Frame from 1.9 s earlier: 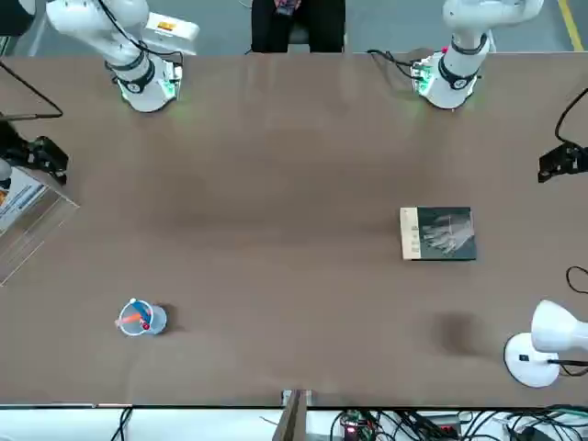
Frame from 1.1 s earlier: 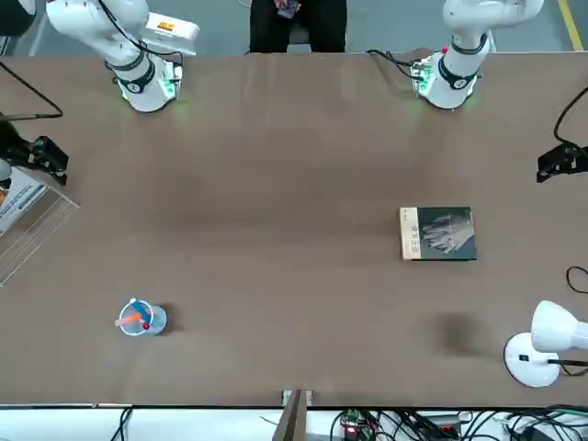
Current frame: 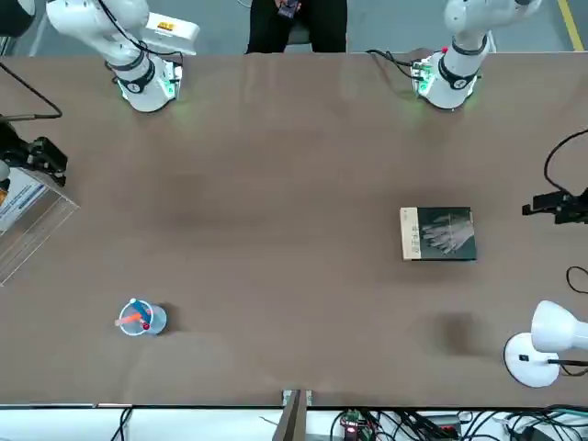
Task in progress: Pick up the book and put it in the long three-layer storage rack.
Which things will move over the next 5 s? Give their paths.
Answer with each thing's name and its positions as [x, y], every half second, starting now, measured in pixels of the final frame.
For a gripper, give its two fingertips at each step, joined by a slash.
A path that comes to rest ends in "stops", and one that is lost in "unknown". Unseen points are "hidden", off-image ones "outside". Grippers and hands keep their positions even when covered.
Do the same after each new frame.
right gripper: [523, 212]/[556, 221] [507, 220]/[534, 231] [496, 224]/[518, 235] [487, 226]/[505, 238] [480, 228]/[495, 239] [479, 230]/[491, 241] [477, 231]/[487, 242] [473, 233]/[483, 243] [470, 235]/[479, 245] [467, 236]/[474, 245] [463, 237]/[471, 245]

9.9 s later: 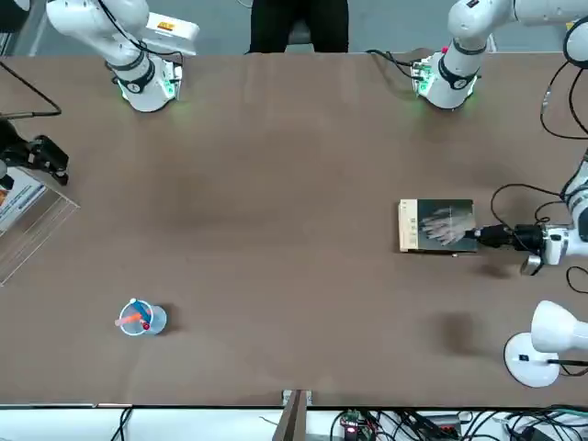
dark book with hands on the cover: [437, 226] [438, 225] [424, 223] [406, 221] [383, 223] [353, 222] [311, 216] [278, 210] [252, 203] [236, 203] [227, 204]
left gripper: [66, 185]/[68, 168] [66, 185]/[68, 168] [67, 184]/[68, 168] [70, 183]/[71, 167] [82, 181]/[84, 166] [99, 184]/[99, 170] [121, 194]/[120, 181] [136, 199]/[134, 192] [147, 199]/[145, 203] [148, 201]/[146, 206] [146, 205]/[139, 212]
right gripper: [464, 234]/[466, 237] [466, 237]/[468, 239] [453, 237]/[455, 240] [435, 237]/[437, 240] [414, 239]/[416, 242] [384, 237]/[386, 240] [341, 231]/[343, 233] [309, 223]/[311, 226] [283, 216]/[285, 219] [266, 214]/[268, 218] [255, 213]/[257, 217]

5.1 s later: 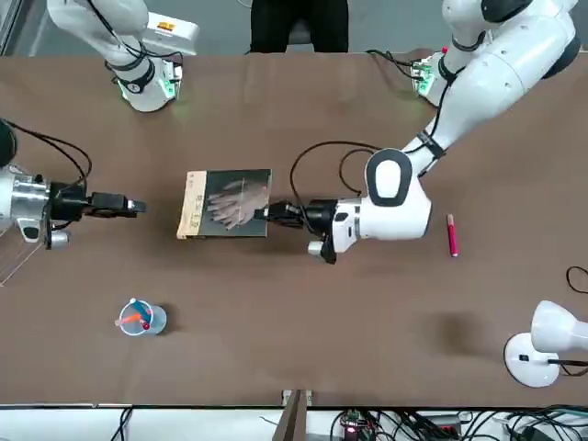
dark book with hands on the cover: [226, 204] [223, 209] [218, 217] [210, 220] [209, 221] [202, 221] [202, 222] [199, 223] [187, 228] [161, 234] [121, 234]
left gripper: [145, 206]/[137, 214] [151, 214]/[146, 220] [157, 217]/[156, 222] [162, 217]/[167, 221] [164, 213]/[171, 217] [176, 207]/[178, 212] [182, 207]/[183, 211] [185, 209]/[183, 212] [173, 213]/[171, 216] [143, 218]/[141, 221] [100, 218]/[98, 221]
right gripper: [254, 213]/[255, 217] [252, 217]/[254, 220] [250, 224]/[252, 227] [243, 225]/[245, 228] [241, 227]/[244, 229] [234, 225]/[237, 228] [233, 227]/[237, 230] [233, 228]/[238, 231] [231, 226]/[239, 232] [231, 227]/[243, 235] [239, 223]/[257, 234]

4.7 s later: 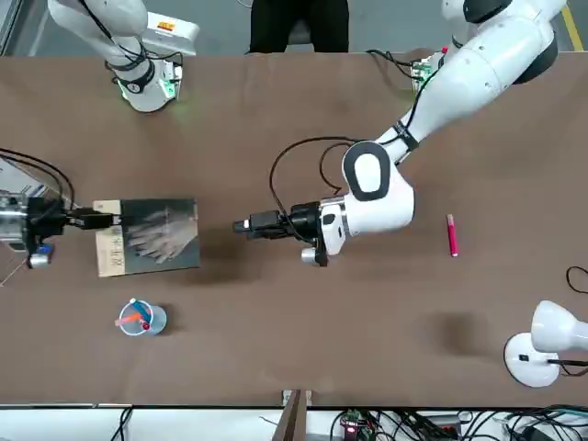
dark book with hands on the cover: [147, 236] [104, 233] [64, 230] [34, 225] [13, 222] [6, 221] [0, 220] stops
left gripper: [127, 220]/[125, 222] [82, 217]/[80, 220] [40, 214]/[38, 217] [17, 211]/[15, 215] outside outside outside outside outside outside outside
right gripper: [232, 227]/[246, 236] [244, 220]/[264, 233] [257, 215]/[283, 230] [279, 215]/[311, 231] [315, 221]/[348, 235] [359, 227]/[394, 239] [402, 232]/[440, 243] [422, 234]/[462, 243] [451, 234]/[491, 241] [466, 225]/[507, 230] [479, 216]/[522, 219]

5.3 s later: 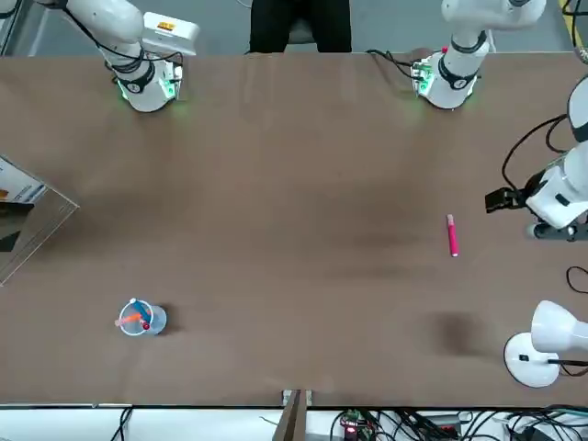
dark book with hands on the cover: [0, 223] [0, 226] [0, 228] [0, 229] [0, 232] [0, 237] [0, 241] stops
right gripper: [487, 211]/[530, 213] [507, 203]/[553, 204] [526, 197]/[574, 196] [535, 197]/[582, 196] stops

